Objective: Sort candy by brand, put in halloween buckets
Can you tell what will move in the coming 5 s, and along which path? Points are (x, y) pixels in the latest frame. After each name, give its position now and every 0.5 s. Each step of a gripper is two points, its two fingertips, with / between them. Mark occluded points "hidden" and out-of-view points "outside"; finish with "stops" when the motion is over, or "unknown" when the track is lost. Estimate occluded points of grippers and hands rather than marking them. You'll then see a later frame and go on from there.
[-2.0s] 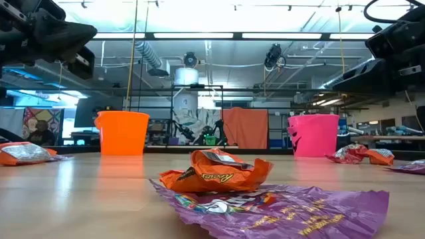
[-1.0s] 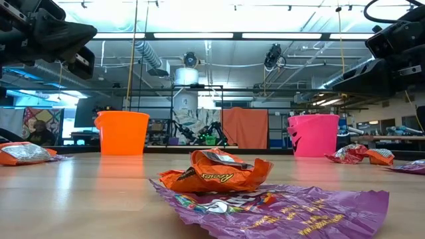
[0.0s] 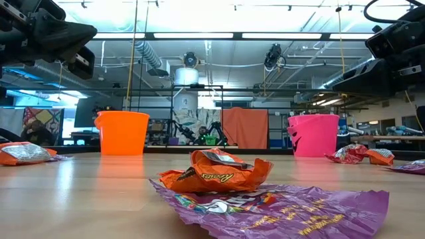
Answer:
red candy packet: (347, 154) (347, 154) (347, 154) (347, 154) (347, 154) (347, 154) (347, 154) (347, 154) (346, 155) (347, 155) (312, 133)
robot's left gripper: (94, 31)/(92, 30) (94, 31)/(92, 29) (96, 8)/(95, 6) (106, 15)/(105, 13) (120, 44)/(119, 40) (156, 46)/(157, 36) (181, 37)/(184, 28) (189, 47)/(191, 38) stops
robot's right gripper: (334, 89)/(333, 89) (334, 89)/(333, 89) (333, 74)/(332, 75) (323, 38)/(322, 40) (316, 31)/(315, 35) (284, 3)/(283, 11) (298, 72)/(301, 76) (342, 121)/(348, 121) (339, 148)/(350, 149) (350, 153)/(351, 153) (314, 128)/(314, 128)

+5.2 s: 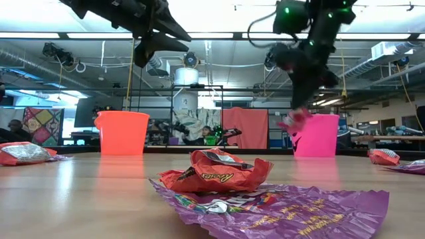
red candy packet: (295, 121) (289, 97) (313, 104) hidden hidden hidden hidden hidden hidden hidden hidden
red candy packet: hidden hidden hidden hidden hidden hidden hidden hidden hidden (205, 152) (219, 143)
robot's left gripper: (188, 49)/(191, 40) (188, 50)/(191, 41) (187, 51)/(191, 43) (183, 60)/(187, 54) (182, 65)/(186, 59) (182, 84)/(186, 81) (189, 89)/(193, 81) (195, 77)/(199, 67) (196, 75)/(200, 64) (193, 79)/(198, 69) (188, 80)/(193, 69)
robot's right gripper: (293, 107)/(293, 107) (295, 86)/(295, 86) (315, 94)/(318, 94) (296, 92)/(302, 93) (265, 79)/(269, 82) (244, 98)/(249, 102) (229, 128)/(237, 133) (212, 144)/(224, 151) (207, 151)/(218, 159) (210, 156)/(213, 157) (219, 119)/(219, 119)

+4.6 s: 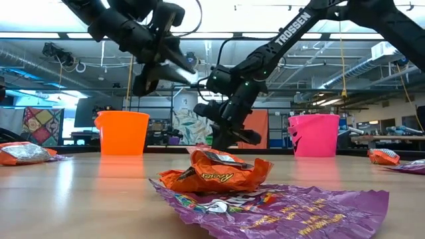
red candy packet: (205, 152) (223, 141) (254, 156) (254, 156) (260, 143) (273, 111) hidden hidden hidden hidden hidden
robot's left gripper: (189, 85)/(193, 75) (189, 79)/(194, 68) (191, 76)/(196, 65) (191, 77)/(195, 66) (190, 78)/(194, 67) (187, 83)/(191, 73) (187, 85)/(192, 76) (184, 88)/(189, 79) (183, 90)/(186, 83) (198, 69)/(199, 64) (209, 42)/(209, 41)
robot's right gripper: (211, 156)/(211, 156) (230, 109)/(230, 109) (269, 91)/(270, 91) (252, 136)/(257, 138) (255, 166)/(259, 166) (265, 118)/(266, 118) (299, 88)/(300, 87) (311, 96)/(317, 94) (286, 92)/(294, 94) (262, 70)/(265, 78) (282, 72)/(280, 80)

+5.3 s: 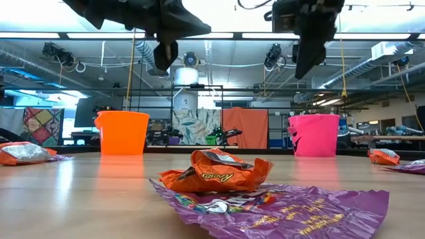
purple candy wrapper: (413, 167) (413, 167) (413, 167) (413, 167) (414, 164) (405, 142) (304, 83) (289, 87) (301, 97) (311, 111) hidden
robot's left gripper: (209, 29)/(209, 28) outside outside (194, 7)/outside (195, 28)/(195, 10) (196, 34)/(198, 17) (198, 44)/(202, 31) (198, 55)/(203, 44) (198, 60)/(203, 49) (197, 65)/(203, 55) (164, 75)/(169, 67)
robot's right gripper: (301, 67)/(299, 76) (344, 46)/(346, 62) outside outside outside (407, 145)/(408, 146) (295, 81)/(296, 82) (286, 88)/(287, 88) (301, 96)/(302, 96) (308, 101)/(314, 99) (280, 93)/(288, 95)

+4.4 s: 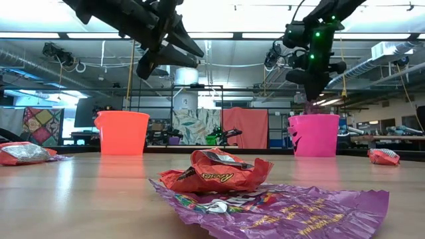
purple candy wrapper: (53, 158) (53, 158) (53, 158) (53, 158) (53, 157) (77, 144) (137, 110) (172, 83) (191, 60) (209, 37) (230, 57)
robot's left gripper: (197, 64)/(203, 55) (175, 71)/(179, 63) (86, 108)/(94, 105) (44, 129)/(53, 130) (31, 149)/(49, 156) (42, 161)/(55, 163) (116, 125)/(120, 123) (194, 32)/(194, 30) (202, 20)/(202, 17) (208, 22)/(208, 20) (201, 46)/(204, 38)
robot's right gripper: (309, 101)/(314, 99) (285, 96)/(293, 97) (250, 72)/(258, 78) (240, 55)/(247, 65) (238, 48)/(246, 60) (238, 44)/(246, 57) (240, 34)/(246, 49) (241, 21)/(246, 39) (221, 4)/(226, 25) (217, 27)/(218, 30) (230, 51)/(231, 52)

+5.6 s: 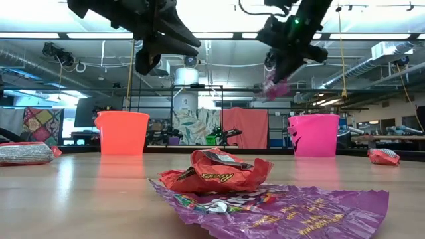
purple candy wrapper: (276, 88) (291, 94) (306, 100) hidden hidden hidden hidden hidden hidden hidden hidden
robot's left gripper: (197, 53)/(200, 45) (193, 69)/(197, 63) (204, 74)/(208, 70) (214, 54)/(215, 53) (218, 46)/(219, 44) (201, 6)/(201, 4) outside (40, 22)/(38, 18) outside outside outside
robot's right gripper: (276, 83)/(277, 83) (292, 91)/(293, 91) (306, 98)/(307, 98) (313, 103)/(315, 103) (311, 104)/(317, 103) (281, 80)/(287, 86) (232, 22)/(237, 35) (201, 14)/(207, 31) outside/(174, 19) outside/(174, 14) outside/(174, 12)

